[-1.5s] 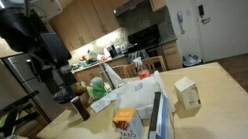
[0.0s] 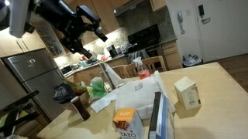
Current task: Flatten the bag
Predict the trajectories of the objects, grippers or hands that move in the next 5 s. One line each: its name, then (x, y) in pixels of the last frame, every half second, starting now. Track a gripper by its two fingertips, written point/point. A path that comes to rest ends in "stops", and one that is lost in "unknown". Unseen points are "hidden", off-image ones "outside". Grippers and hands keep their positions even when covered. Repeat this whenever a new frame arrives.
gripper: (106, 41)/(91, 56) (124, 39)/(109, 53) (127, 46)/(112, 59) (127, 47)/(112, 59) (126, 55)/(120, 60) (127, 57)/(127, 57) (129, 58)/(129, 58) (131, 68)/(131, 69) (134, 79)/(134, 79) (135, 88)/(135, 88) (136, 95)/(136, 95)

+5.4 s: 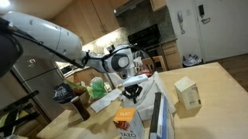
gripper: (135, 102)/(135, 102) (135, 106)/(135, 106) (135, 106)/(134, 106) (138, 104)/(137, 104) (146, 76)/(146, 76) (145, 74)/(145, 75) (146, 88)/(146, 88) (146, 94)/(146, 94) (150, 98)/(150, 98) (151, 99)/(151, 99) (150, 107)/(150, 107)

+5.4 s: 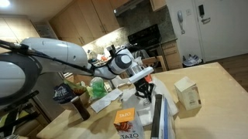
gripper: (152, 102)/(152, 102) (152, 71)/(151, 71) (151, 77)/(151, 77) (154, 89)/(154, 89) (154, 94)/(154, 94) (154, 101)/(154, 101) (152, 107)/(152, 107) (153, 103)/(153, 103) (154, 74)/(154, 75) (160, 79)/(160, 79) (165, 93)/(165, 93)

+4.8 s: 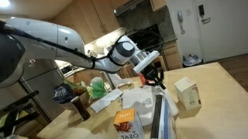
white bag: (149, 103) (149, 104) (148, 104) (148, 104) (146, 104) (143, 105) (141, 106) (139, 107) (139, 107) (138, 108) (134, 110)
orange and white Tazo tea box: (129, 127) (129, 127) (129, 127) (129, 127) (129, 127) (129, 127) (129, 127) (129, 127) (129, 128) (128, 129) (125, 131)
flat blue and black package: (163, 120) (163, 120) (163, 120) (163, 120) (163, 120) (163, 120) (162, 121) (162, 121) (161, 121) (161, 122) (158, 124)
gripper: (164, 88)/(164, 88) (165, 92)/(165, 92) (157, 86)/(157, 86) (154, 88)/(154, 88) (152, 95)/(152, 95) (149, 101)/(149, 101) (151, 97)/(151, 97) (154, 82)/(154, 82) (152, 92)/(152, 92) (150, 99)/(150, 100) (144, 103)/(144, 103)

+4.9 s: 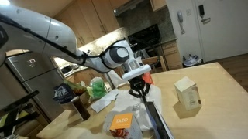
white bag: (134, 110) (132, 111) (131, 112) (130, 112) (130, 111) (130, 111) (130, 111) (130, 111) (127, 112) (125, 112) (122, 112)
orange and white Tazo tea box: (126, 131) (125, 132) (124, 134) (124, 134) (124, 134) (124, 134) (124, 134) (124, 134) stops
gripper: (146, 102)/(146, 102) (142, 106)/(142, 106) (139, 108)/(139, 108) (138, 105)/(137, 105) (136, 102)/(136, 102) (137, 100)/(136, 101) (138, 101)/(138, 101) (146, 103)/(146, 103) (138, 110)/(138, 110) (131, 117)/(131, 117) (130, 116)/(130, 116)

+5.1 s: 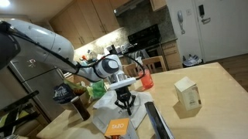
gripper: (130, 115)/(130, 115) (125, 101)/(124, 101) (111, 106)/(111, 106) (107, 122)/(107, 122) (111, 132)/(111, 132) (117, 131)/(116, 132) (121, 127)/(120, 127) (122, 123)/(121, 123) (124, 126)/(124, 126) (125, 127)/(124, 127) (124, 129)/(124, 129)

